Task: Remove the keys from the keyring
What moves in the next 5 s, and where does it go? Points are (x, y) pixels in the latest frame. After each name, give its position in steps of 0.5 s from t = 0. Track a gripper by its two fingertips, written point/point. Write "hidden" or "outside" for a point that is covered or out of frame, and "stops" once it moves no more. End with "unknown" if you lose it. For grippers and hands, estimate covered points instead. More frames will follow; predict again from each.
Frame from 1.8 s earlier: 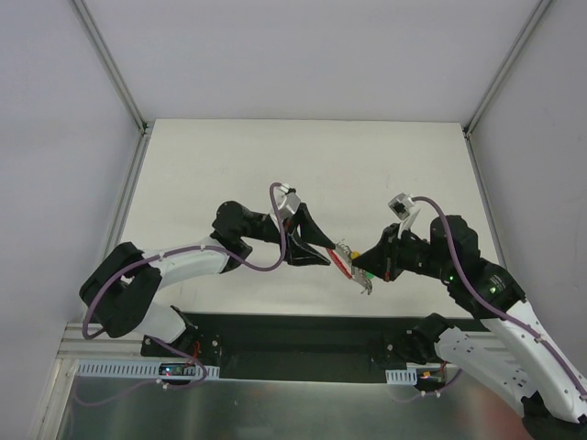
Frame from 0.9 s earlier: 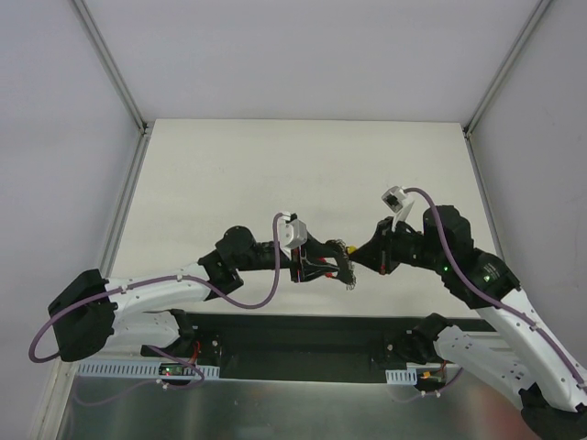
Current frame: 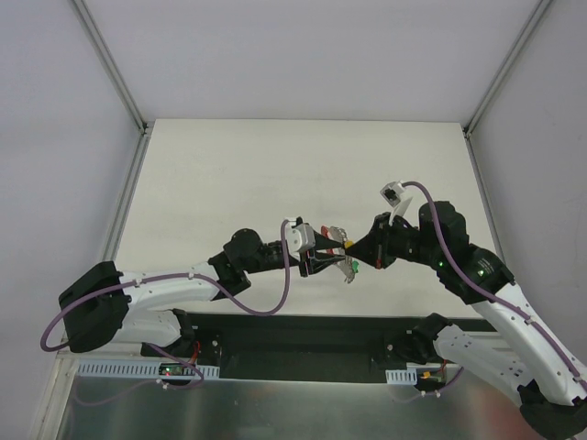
metal key organizer with red handle: (339, 253) (344, 253) (344, 252) (344, 254) (342, 255) (339, 256) (332, 253) (328, 253) (327, 250) stops
green-capped key: (355, 267) (360, 266) (359, 267) (356, 270) (354, 270) (351, 271) (342, 271) (339, 271) stops
robot's left gripper: (344, 245)/(346, 256) (348, 245)/(349, 250) (349, 245)/(350, 247) (349, 246)/(350, 247) (347, 247)/(347, 248) (343, 249)/(343, 250) (336, 249)/(337, 250) (332, 249)/(332, 250) (330, 244)/(330, 245) stops
robot's right gripper: (347, 250)/(348, 250) (347, 249)/(347, 249) (348, 248)/(348, 248) (359, 252)/(359, 252) (359, 254)/(359, 254) (355, 254)/(355, 254) (349, 254)/(349, 254) (342, 255)/(342, 255) stops

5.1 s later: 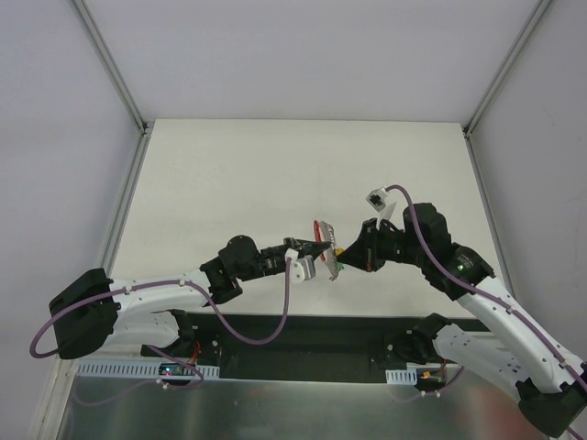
yellow-capped key: (339, 251) (334, 252) (329, 255) (319, 252) (321, 258) (320, 260) (320, 261) (321, 260) (331, 260) (332, 251) (332, 248)
green-capped key: (339, 266) hidden (336, 264) (328, 261) (334, 271) (333, 272) (332, 273) (334, 273) (338, 271) (338, 265) (337, 266)
robot's left gripper: (330, 242)/(331, 243) (333, 240)/(334, 241) (328, 240)/(329, 241) (321, 239)/(321, 240) (322, 245)/(322, 246) (322, 247)/(322, 248) (322, 247)/(322, 249) (323, 248)/(323, 249) (316, 227)/(320, 246) (322, 231)/(326, 248) (327, 234)/(333, 247)
robot's right gripper: (338, 257)/(339, 257) (336, 265)/(343, 260) (360, 234)/(367, 225) (339, 238)/(341, 231) (329, 243)/(331, 237) (331, 246)/(332, 240) (325, 250)/(326, 245) (325, 248)/(325, 248) (329, 247)/(329, 247) (336, 239)/(336, 239) (335, 237)/(335, 237)

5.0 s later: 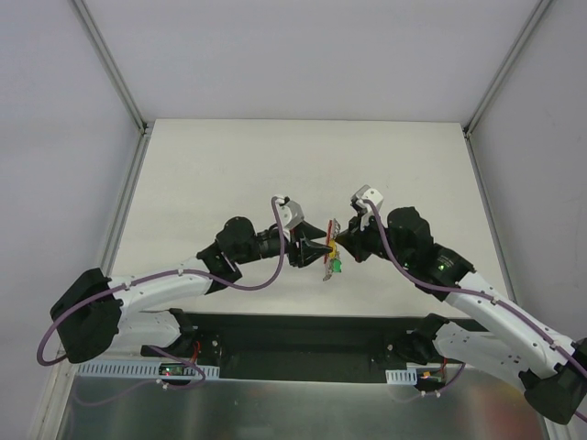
green-capped key: (337, 266) (332, 265) (329, 264) (332, 266) (335, 267) (337, 265) (323, 262) (333, 270) stops
robot's left gripper: (327, 234)/(333, 247) (333, 237)/(336, 245) (331, 239)/(331, 240) (328, 239)/(329, 240) (329, 242)/(329, 243) (332, 242)/(332, 243) (335, 240)/(335, 241) (333, 244)/(333, 244) (335, 246)/(335, 247) (325, 238)/(326, 245) (325, 239)/(325, 250)

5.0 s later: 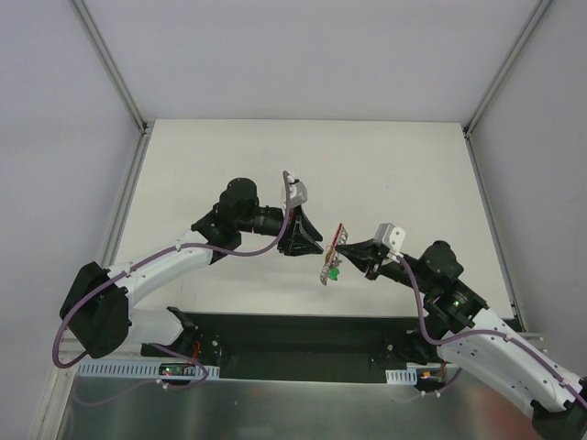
metal key organizer with red handle: (334, 253) (334, 254) (332, 257) (326, 259) (309, 258) (295, 285) (296, 283) (297, 279) (293, 281) (286, 268) (286, 256)
yellow-capped key: (331, 257) hidden hidden hidden (305, 259) (290, 285) (292, 283) (292, 279) hidden hidden (284, 247)
green-capped key: (334, 273) (335, 274) (336, 277) (336, 277) (322, 269) (306, 301) (307, 299) (307, 293) (299, 294) (300, 277) (301, 258)
robot's left gripper: (324, 239)/(324, 250) (333, 241)/(331, 252) (335, 246)/(334, 252) (328, 250)/(328, 251) (311, 235)/(311, 236) (304, 271)/(304, 272) (302, 271)/(302, 272) (302, 267)/(302, 269) (296, 263)/(296, 264) (290, 257)/(290, 258) (286, 247)/(286, 248)
robot's right gripper: (336, 247)/(336, 247) (334, 248)/(334, 248) (334, 248)/(334, 248) (339, 245)/(344, 238) (329, 247)/(336, 235) (319, 239)/(327, 230) (305, 242)/(311, 237) (296, 243)/(301, 239) (298, 249)/(304, 248) (305, 245)/(312, 243) (322, 240)/(330, 236)

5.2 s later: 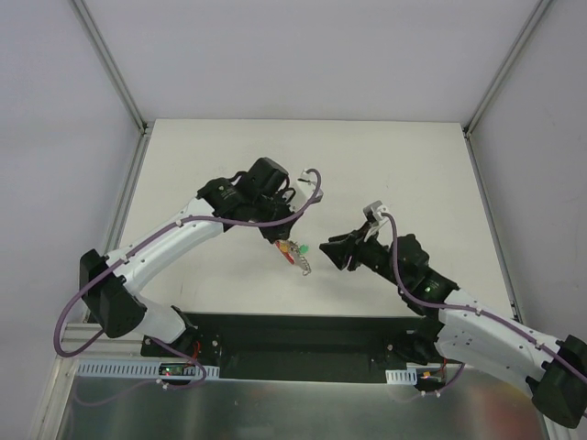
metal key organizer with red handle: (289, 251) (292, 244) (293, 239) (292, 239) (290, 238) (292, 230) (291, 233) (289, 238) (287, 238) (287, 236) (292, 240)
yellow-capped key: (284, 247) (289, 242) (293, 236) (293, 236) (292, 238) (291, 238) (293, 239) (294, 237) (294, 234) (293, 234) hidden
green-capped key: (303, 249) (307, 243) (309, 236) hidden hidden (304, 225) (305, 226) hidden hidden hidden hidden
robot's left gripper: (290, 237)/(290, 238) (296, 237)/(296, 238) (294, 228)/(295, 229) (293, 223)/(293, 223) (291, 227)/(292, 227) (292, 227)/(293, 228) (294, 228)/(295, 229) (294, 228)/(295, 228) (291, 227)/(291, 227) (290, 229)/(291, 229) (292, 238)/(293, 238)
robot's right gripper: (321, 245)/(329, 239) (303, 263)/(308, 251) (297, 263)/(305, 250) (295, 259)/(305, 243) (288, 252)/(298, 236) (286, 245)/(297, 230) (286, 244)/(293, 233) (287, 239)/(287, 239) (289, 237)/(289, 237) (290, 239)/(290, 238) (303, 234)/(303, 234)

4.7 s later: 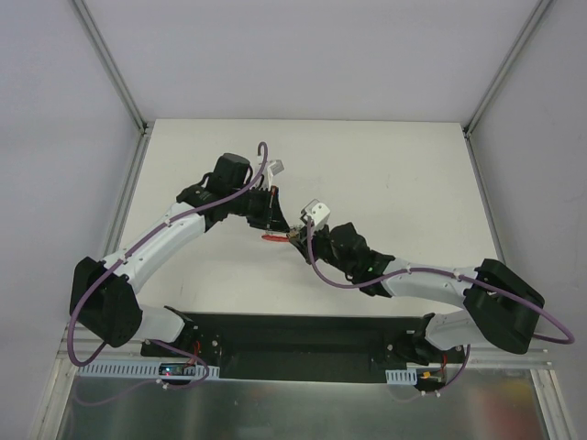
metal key organizer with red handle: (287, 235) (296, 244) (294, 242) (294, 245) (292, 243) (291, 243) (290, 246) (291, 252) (298, 250) (295, 244) (300, 250)
yellow-capped key: (293, 234) hidden hidden hidden (302, 237) (304, 237) (309, 241) (309, 244) (310, 237) (307, 232) hidden
robot's left gripper: (291, 229)/(291, 229) (292, 242)/(293, 242) (285, 231)/(289, 233) (284, 235)/(288, 241) (286, 226)/(294, 247) (294, 237)/(294, 239) (295, 247)/(295, 249) (296, 251)/(296, 255) (292, 244)/(292, 262) (279, 210)/(282, 227) (286, 206)/(287, 222)
robot's right gripper: (292, 237)/(292, 237) (305, 234)/(305, 234) (304, 235)/(305, 235) (302, 237)/(302, 236) (300, 237)/(300, 237) (301, 237)/(302, 236) (308, 243)/(309, 243) (308, 247)/(308, 247) (307, 240)/(308, 240) (304, 232)/(304, 231) (306, 236)/(306, 236)

